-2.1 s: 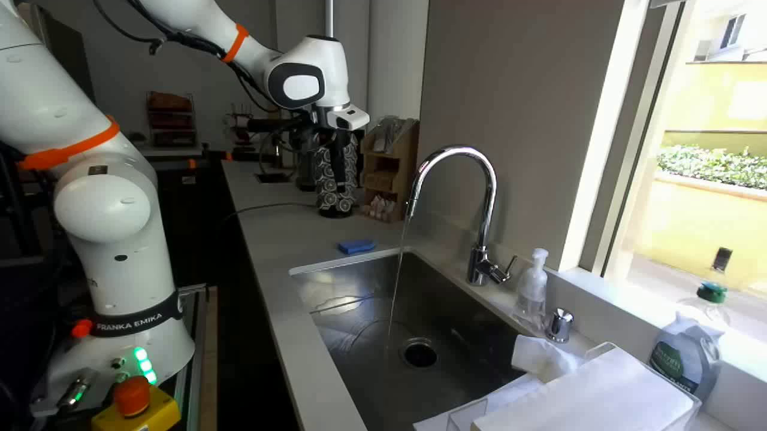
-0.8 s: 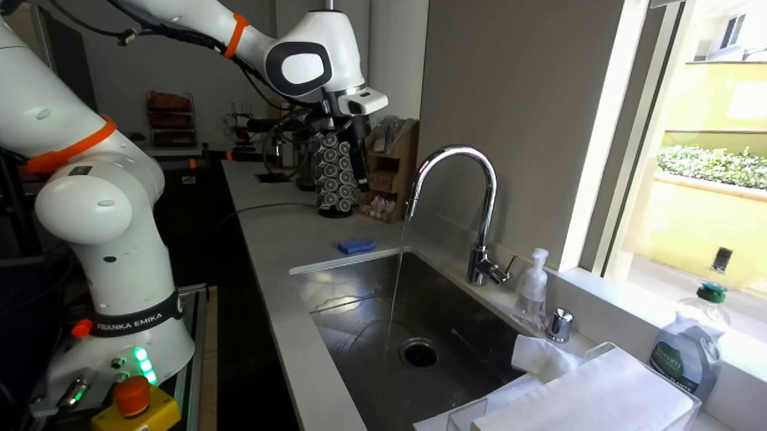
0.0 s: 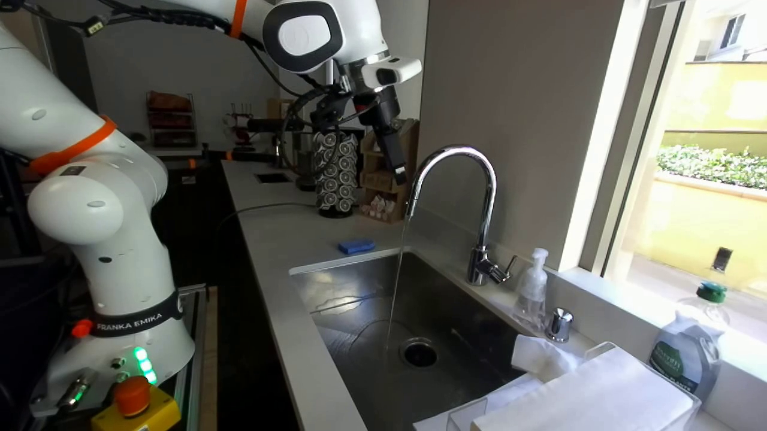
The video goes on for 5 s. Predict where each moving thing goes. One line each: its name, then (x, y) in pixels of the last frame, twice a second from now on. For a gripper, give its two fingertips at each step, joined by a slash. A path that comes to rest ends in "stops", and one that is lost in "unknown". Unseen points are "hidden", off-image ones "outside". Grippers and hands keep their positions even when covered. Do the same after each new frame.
gripper: (403, 184)/(393, 170) (406, 183)/(395, 169) (457, 198)/(434, 182) (508, 230)/(471, 213) (522, 239)/(483, 221) (535, 267)/(498, 244) (540, 268)/(502, 247) (550, 266)/(511, 247) (551, 265)/(517, 249) (549, 263)/(527, 253) (546, 262)/(534, 256)

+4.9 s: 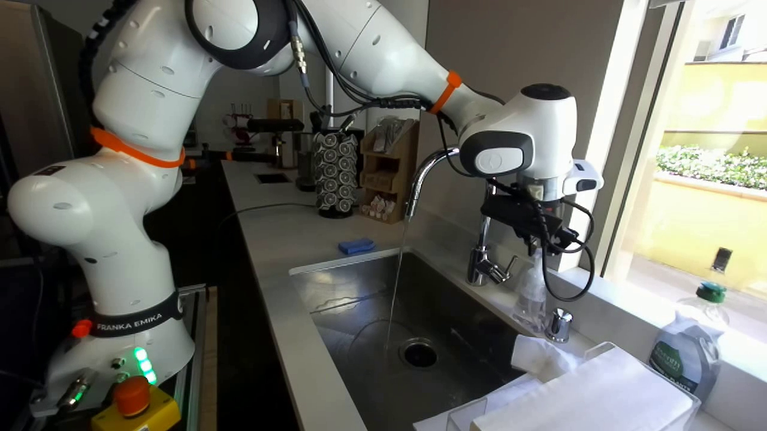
clear soap pump bottle: (532, 292) (538, 280) (547, 237) (538, 221) (526, 210) (514, 198) (499, 192) (484, 191) (469, 192) (454, 194) (445, 196)
gripper: (546, 262)/(533, 256) (551, 251)/(538, 245) (558, 196)/(545, 193) (547, 169)/(535, 168) (538, 165)/(526, 164) (523, 163)/(512, 162) (508, 157)/(497, 155) (489, 154)/(479, 153) (471, 156)/(463, 154) (458, 159)/(451, 158) (447, 157)/(440, 156)

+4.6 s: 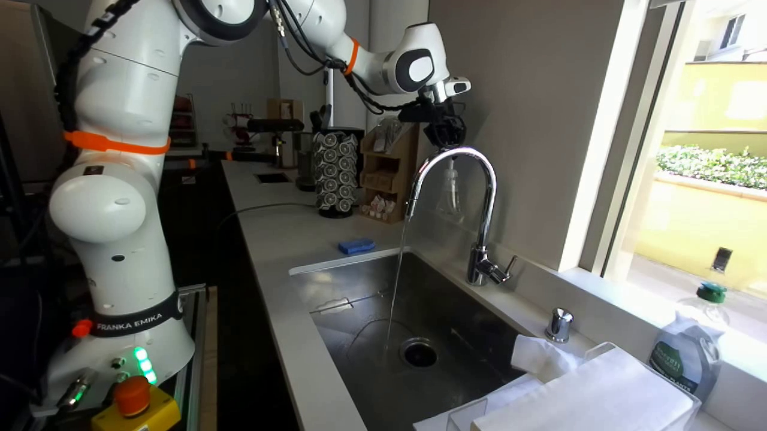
clear soap pump bottle: (451, 194) (444, 196) (437, 199) (431, 204) (430, 218) (430, 223) stops
gripper: (456, 158)/(448, 158) (445, 157)/(438, 156) (439, 162)/(432, 161) (438, 175)/(432, 173) (437, 186)/(430, 183) (440, 194)/(432, 191) (439, 199)/(431, 197) (440, 201)/(429, 198) (446, 198)/(423, 191) (444, 190)/(422, 182) (438, 175)/(418, 166)

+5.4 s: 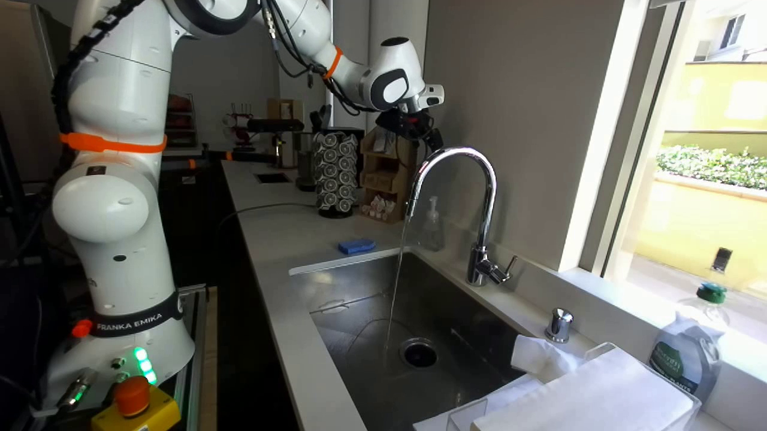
gripper: (437, 156)/(419, 148) (433, 125)/(416, 120) (431, 99)/(416, 97) (432, 99)/(416, 98) (434, 101)/(419, 98) (427, 122)/(407, 116) (417, 138)/(393, 133) (436, 153)/(410, 152) (441, 161)/(416, 159) (439, 170)/(416, 166) (437, 175)/(417, 169)

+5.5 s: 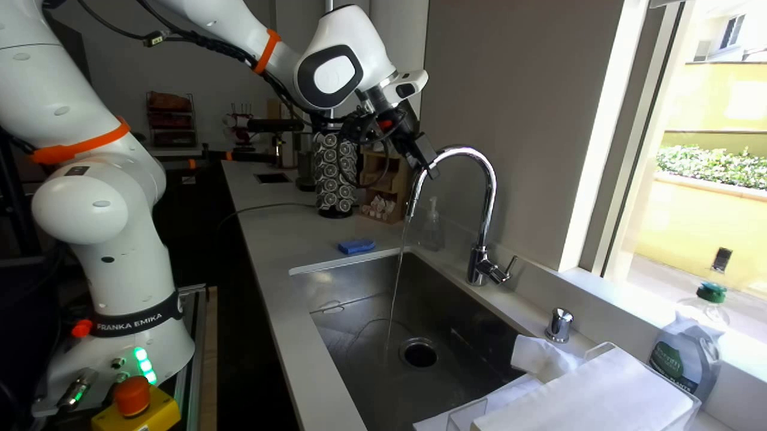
gripper: (436, 177)/(417, 170) (440, 172)/(422, 164) (427, 163)/(410, 154) (423, 175)/(407, 165) (426, 181)/(409, 172) (428, 183)/(411, 175) (429, 191)/(411, 183) (432, 199)/(413, 191) (436, 203)/(417, 195) (448, 209)/(427, 202) (458, 217)/(434, 209)

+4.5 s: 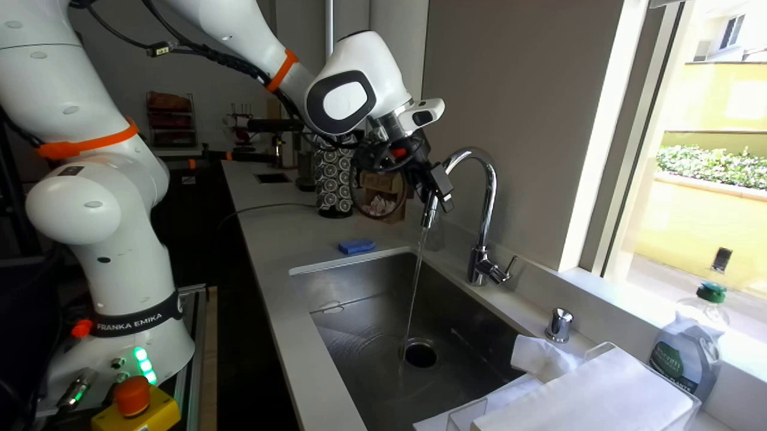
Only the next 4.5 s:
chrome gooseneck faucet: (463, 204) (467, 205) (470, 205) (469, 205) (469, 205) (469, 205) (469, 205) (470, 205) (476, 207) (482, 208)
gripper: (449, 210)/(427, 202) (459, 218)/(434, 210) (471, 222)/(444, 216) (478, 221)/(450, 216) (463, 201)/(435, 199) (453, 202)/(424, 199) (462, 211)/(432, 208) (470, 222)/(438, 217) (483, 226)/(450, 221) (495, 231)/(460, 226)

